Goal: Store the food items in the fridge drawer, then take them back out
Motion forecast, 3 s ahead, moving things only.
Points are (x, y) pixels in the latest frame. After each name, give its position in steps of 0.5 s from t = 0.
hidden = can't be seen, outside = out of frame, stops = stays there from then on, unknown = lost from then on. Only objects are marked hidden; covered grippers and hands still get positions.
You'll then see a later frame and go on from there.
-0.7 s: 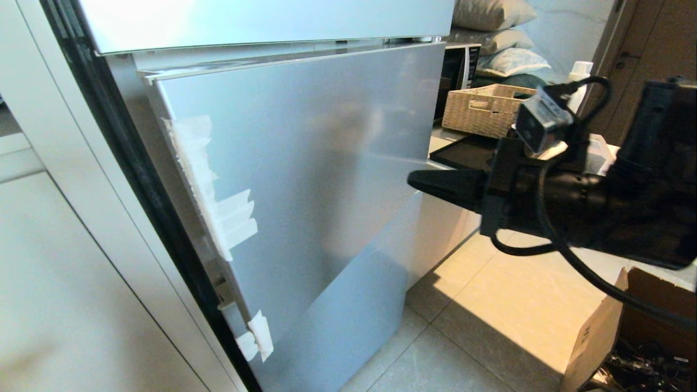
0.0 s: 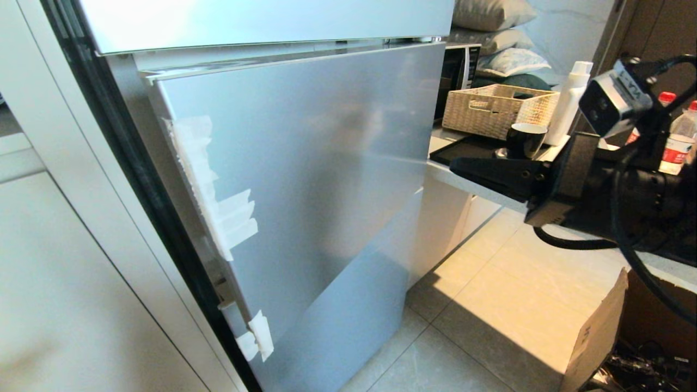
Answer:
silver fridge door with white tape: (307, 170) (307, 170) (307, 170) (279, 152) stops
robot's right gripper: (476, 159) (397, 149) (349, 146) (348, 151) (463, 201) (692, 374) outside

